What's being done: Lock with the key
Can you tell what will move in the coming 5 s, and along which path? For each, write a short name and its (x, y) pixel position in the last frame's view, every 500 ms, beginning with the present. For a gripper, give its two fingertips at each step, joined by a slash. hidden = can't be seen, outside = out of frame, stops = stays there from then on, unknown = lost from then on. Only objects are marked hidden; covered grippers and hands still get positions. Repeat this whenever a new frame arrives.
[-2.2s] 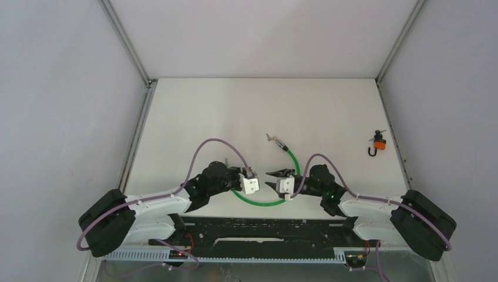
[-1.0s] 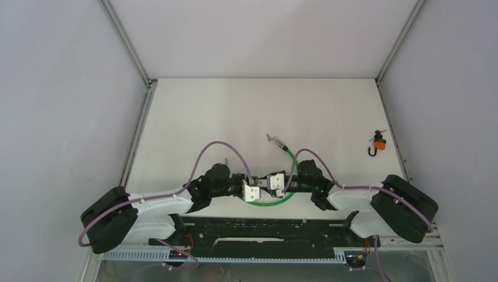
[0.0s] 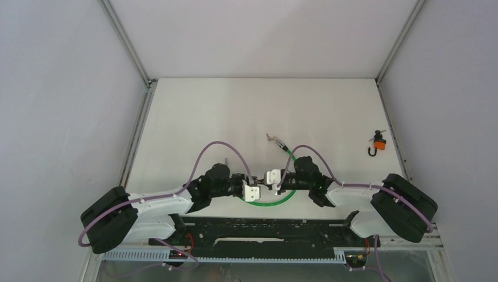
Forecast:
red cable padlock: (246, 181) (246, 178) (247, 176) (247, 172) (248, 167) (245, 166) (240, 166) (233, 160) (226, 151) (234, 166) (240, 172)
small silver key: (259, 181) (260, 179) (260, 176) (261, 171) (261, 165) (257, 164) (251, 164) (241, 156) (231, 145) (244, 162) (251, 172)
robot's left gripper: (257, 180)/(257, 183) (256, 174)/(257, 177) (256, 173)/(256, 176) (258, 166)/(259, 169) (256, 159)/(257, 162) (248, 159)/(250, 162) (245, 161)/(247, 164) (228, 143)/(232, 144) (225, 142)/(229, 143) (243, 162)/(245, 165) (252, 168)/(254, 171)
robot's right gripper: (258, 182)/(258, 182) (257, 177)/(257, 177) (258, 176)/(258, 176) (262, 170)/(262, 169) (268, 163)/(268, 163) (272, 162)/(274, 157) (268, 166)/(272, 158) (270, 159)/(276, 152) (272, 156)/(278, 150) (264, 164)/(273, 151) (261, 178)/(266, 164)

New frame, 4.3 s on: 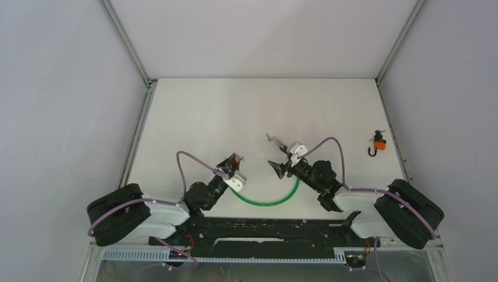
red cable padlock: (232, 164) (238, 170) (243, 176) (243, 179) (243, 181) stops
small silver key: (241, 159) (248, 168) (255, 178) (256, 182) (256, 185) stops
robot's left gripper: (237, 154)/(240, 157) (251, 166)/(252, 170) (253, 170)/(254, 173) (254, 175)/(254, 177) (254, 177)/(255, 180) stops
robot's right gripper: (268, 160)/(279, 148) (261, 176)/(268, 161) (258, 183)/(261, 171) (258, 183)/(260, 175) (256, 187)/(257, 180) (255, 188)/(255, 182) stops

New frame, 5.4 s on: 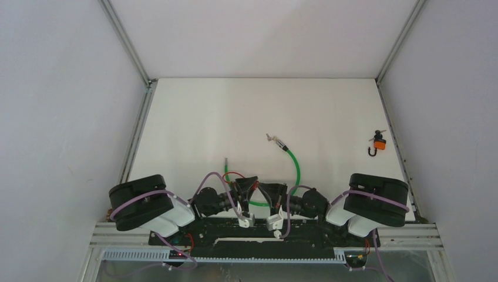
robot's right gripper: (258, 185)/(258, 184) (261, 189)/(261, 188) (261, 188)/(261, 187) (263, 186)/(264, 185) (264, 188)/(264, 187) (266, 196)/(266, 191) (269, 189)/(270, 180) (266, 195)/(266, 186) (263, 193)/(263, 185) (260, 196)/(261, 189) (261, 200)/(261, 193)

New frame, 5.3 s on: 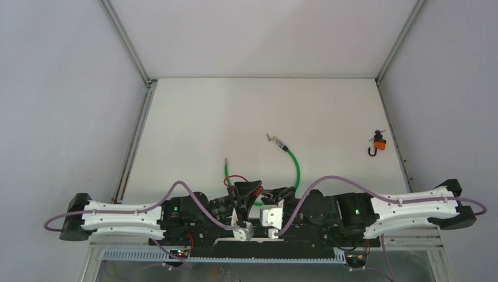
robot's right gripper: (261, 197)/(261, 191) (261, 193)/(262, 190) (260, 192)/(260, 190) (260, 189)/(260, 189) (259, 188)/(259, 188) (258, 186)/(258, 186) (257, 184)/(257, 184) (259, 187)/(259, 187) (260, 191)/(260, 191) (258, 189)/(258, 189) (260, 193)/(260, 193)

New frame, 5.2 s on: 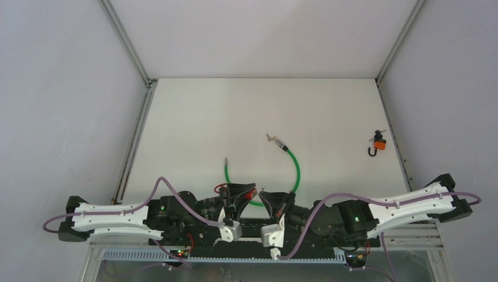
robot's right gripper: (260, 193)/(260, 193) (260, 197)/(260, 197) (266, 192)/(266, 190) (254, 203)/(255, 196) (254, 197)/(255, 191) (253, 195)/(253, 191) (253, 192)/(253, 190) (255, 197)/(255, 195) (258, 199)/(258, 199) (254, 204)/(255, 197) (252, 196)/(252, 192)

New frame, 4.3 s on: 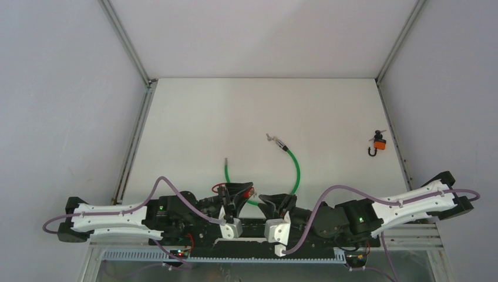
robot's right gripper: (257, 204)/(258, 197) (252, 199)/(253, 194) (252, 193)/(252, 192) (252, 193)/(252, 192) (252, 194)/(252, 192) (251, 193)/(251, 193) (251, 197)/(251, 197) (250, 199)/(250, 199) (253, 204)/(253, 204) (254, 201)/(254, 201) (261, 202)/(261, 202)

